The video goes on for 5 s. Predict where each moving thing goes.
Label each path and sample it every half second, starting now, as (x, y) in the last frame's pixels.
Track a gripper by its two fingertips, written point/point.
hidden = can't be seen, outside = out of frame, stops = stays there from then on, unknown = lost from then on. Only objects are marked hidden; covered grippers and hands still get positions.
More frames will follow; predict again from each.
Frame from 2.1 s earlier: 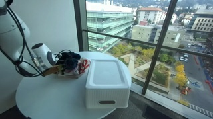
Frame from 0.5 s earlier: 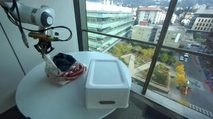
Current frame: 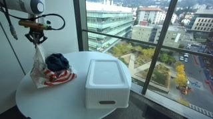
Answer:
white and red plastic bag: (52, 72) (51, 76) stops
dark blue cloth: (57, 63) (51, 67) (51, 67) (51, 67) (51, 68) (50, 69) (50, 68) (49, 69) stops
gripper: (38, 48)/(38, 48) (31, 59)/(31, 59) (39, 61)/(30, 60) (56, 57)/(43, 58) (70, 69)/(58, 73) (74, 74)/(65, 78) (68, 68)/(59, 70) (66, 72)/(56, 73) (66, 72)/(56, 73) (63, 76)/(53, 78) (63, 76)/(53, 77)

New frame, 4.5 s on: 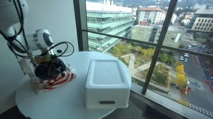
white and red plastic bag: (49, 77) (49, 77) (49, 77) (49, 77) (49, 77) (50, 77) (49, 75) (49, 73) (50, 72) (53, 76) (56, 79)
dark blue cloth: (49, 70) (49, 70) (50, 70) (49, 70) (49, 70) (49, 70) (49, 68) (49, 66) (50, 65) (51, 67) (52, 68)
gripper: (63, 76)/(53, 78) (63, 76)/(53, 77) (62, 77)/(53, 76) (60, 76)/(50, 77) (62, 74)/(53, 77) (63, 77)/(58, 78) (62, 78)/(62, 78) (64, 72)/(64, 72) (66, 62)/(66, 62) (70, 72)/(70, 72) (74, 74)/(71, 76)

